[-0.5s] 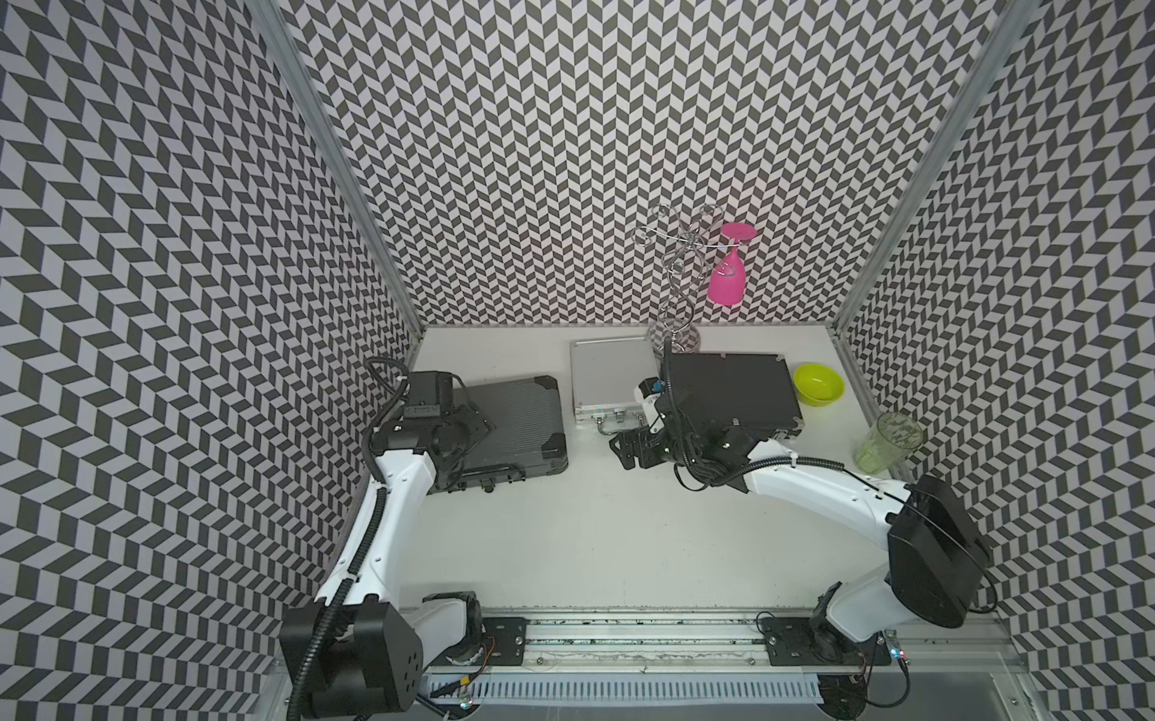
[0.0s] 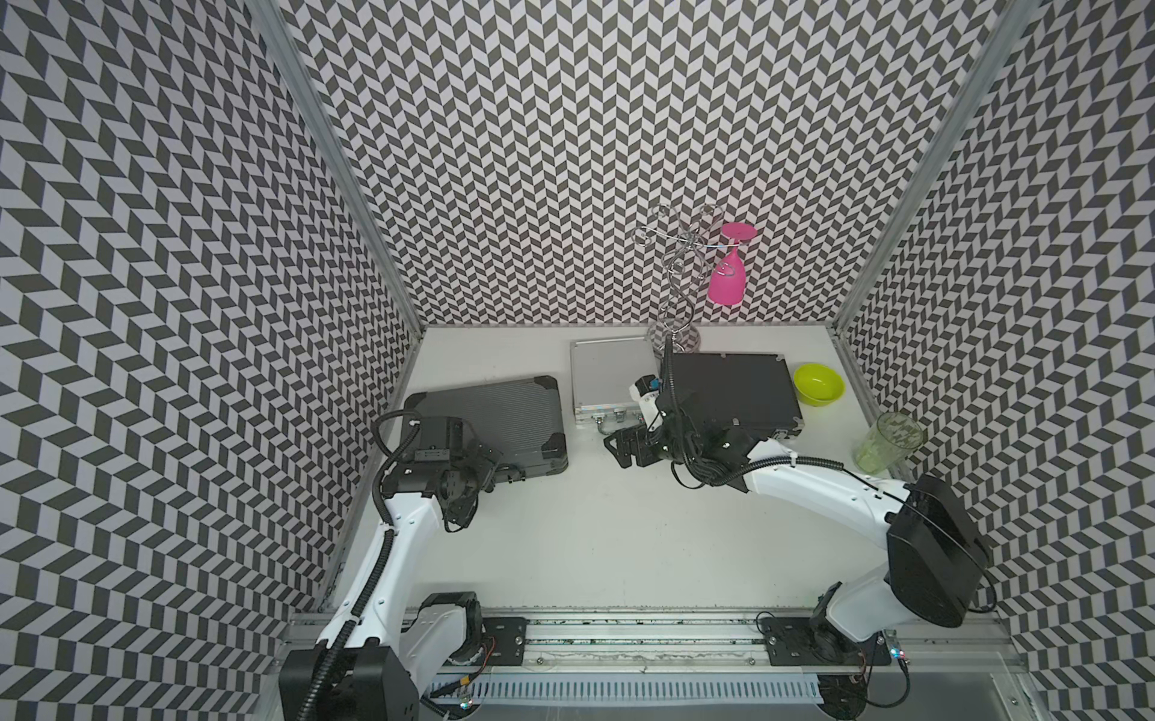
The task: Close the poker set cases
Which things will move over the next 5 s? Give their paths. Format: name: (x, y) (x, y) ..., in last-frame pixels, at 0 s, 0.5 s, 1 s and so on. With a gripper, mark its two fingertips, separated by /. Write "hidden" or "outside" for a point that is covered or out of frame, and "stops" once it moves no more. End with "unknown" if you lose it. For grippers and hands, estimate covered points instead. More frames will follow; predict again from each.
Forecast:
large dark gray poker case: (485, 433) (485, 433) (485, 433) (485, 433) (485, 428) (485, 421) (490, 407) (496, 386) stops
robot's left gripper: (473, 504)/(494, 459) (490, 506)/(498, 459) (485, 495)/(490, 450) (485, 488)/(488, 444) (482, 481)/(487, 437) (475, 470)/(484, 433) (479, 451)/(488, 419) (489, 429)/(494, 398) (486, 430)/(497, 390) (468, 378)/(503, 352) (477, 412)/(520, 410)
robot's right gripper: (606, 442)/(640, 430) (601, 445)/(634, 433) (601, 455)/(632, 443) (599, 460)/(630, 448) (599, 462)/(629, 450) (597, 460)/(628, 448) (597, 462)/(628, 450) (602, 463)/(634, 452) (608, 455)/(643, 444) (705, 374)/(749, 375) (770, 384)/(817, 393)

